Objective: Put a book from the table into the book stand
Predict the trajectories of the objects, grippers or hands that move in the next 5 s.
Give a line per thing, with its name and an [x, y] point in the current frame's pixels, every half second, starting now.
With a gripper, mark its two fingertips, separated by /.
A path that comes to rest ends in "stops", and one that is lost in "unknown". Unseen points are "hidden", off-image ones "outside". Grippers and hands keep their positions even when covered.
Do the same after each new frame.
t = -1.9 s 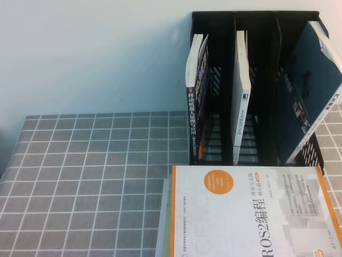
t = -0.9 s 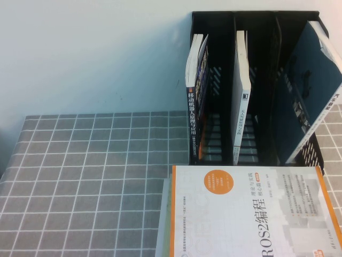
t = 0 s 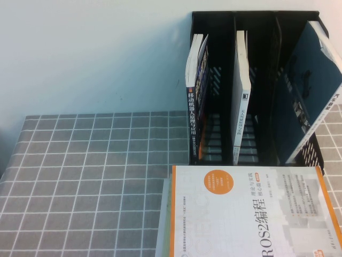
white and orange ROS2 book: [252, 220] [252, 220] [252, 220] [252, 220] [252, 220] [252, 220] [246, 218] [230, 218] [223, 218] [220, 219] [220, 219]
robot's left gripper: outside outside outside outside [24, 186]/[24, 186] [124, 189]/[124, 189] [133, 181]/[133, 181] [132, 161]/[133, 161] [155, 197]/[164, 178] [137, 206]/[143, 185] [132, 216]/[140, 195]
robot's right gripper: outside outside outside outside outside outside [323, 211]/[323, 211] [308, 211]/[308, 211] [299, 210]/[299, 210] [297, 212]/[297, 212] [296, 212]/[296, 212]

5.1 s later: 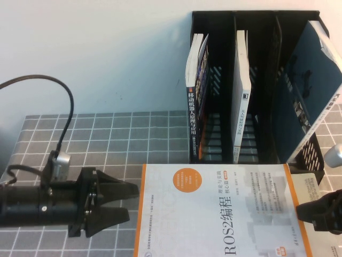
white and orange ROS2 book: [220, 219] [220, 219] [220, 219] [218, 219] [208, 217] [206, 216] [204, 216] [201, 217] [202, 216] [192, 194] [173, 125]
robot's left gripper: [133, 212]/[141, 192] [137, 210]/[143, 190] [139, 210]/[145, 190] [138, 208]/[145, 189] [139, 207]/[145, 188] [138, 211]/[145, 193] [158, 221]/[166, 204] [140, 215]/[148, 197] [141, 215]/[146, 205] [138, 185]/[140, 181] [119, 110]/[121, 107]
robot's right gripper: [296, 212]/[296, 212] [289, 214]/[289, 214] [279, 204]/[279, 204] [310, 202]/[310, 202] [287, 210]/[287, 210] [285, 206]/[285, 206] [283, 213]/[283, 213] [282, 214]/[282, 214] [283, 213]/[283, 213] [305, 175]/[305, 175] [337, 163]/[337, 163]

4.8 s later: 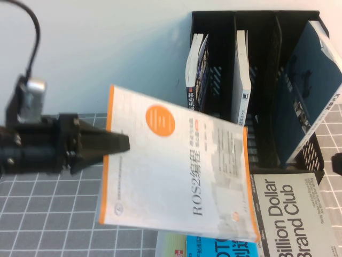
white and orange ROS2 book: [176, 163] [167, 69] [147, 32] [153, 23] [176, 36] [170, 56] [178, 78] [195, 90] [199, 94] [201, 94] [205, 92]
thin white book: [241, 95] [241, 95] [241, 95] [241, 95] [255, 99] [262, 100] stops
robot's left gripper: [128, 146]/[130, 142] [101, 23]/[104, 17] outside outside [146, 4]/outside outside [146, 17]/[152, 14] [187, 53]/[194, 52] outside outside [18, 66]/[19, 66]
robot's right gripper: [332, 163]/[332, 163] [336, 181]/[336, 181] [337, 201]/[337, 201] outside outside outside outside [336, 178]/[336, 178] [309, 196]/[309, 196] [249, 190]/[249, 190] [179, 155]/[179, 155]

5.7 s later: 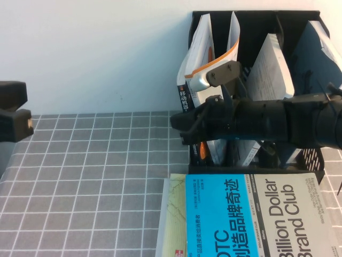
robot's left gripper: [26, 85]/[26, 85] [15, 48]/[15, 48] [23, 60]/[23, 60] [1, 66]/[1, 66] [47, 87]/[47, 87] [55, 63]/[55, 63] [56, 63]/[56, 63] outside outside outside outside
robot's right gripper: [171, 120]/[171, 120] [182, 86]/[182, 86] [250, 55]/[250, 55] [319, 142]/[319, 142] outside outside outside stops

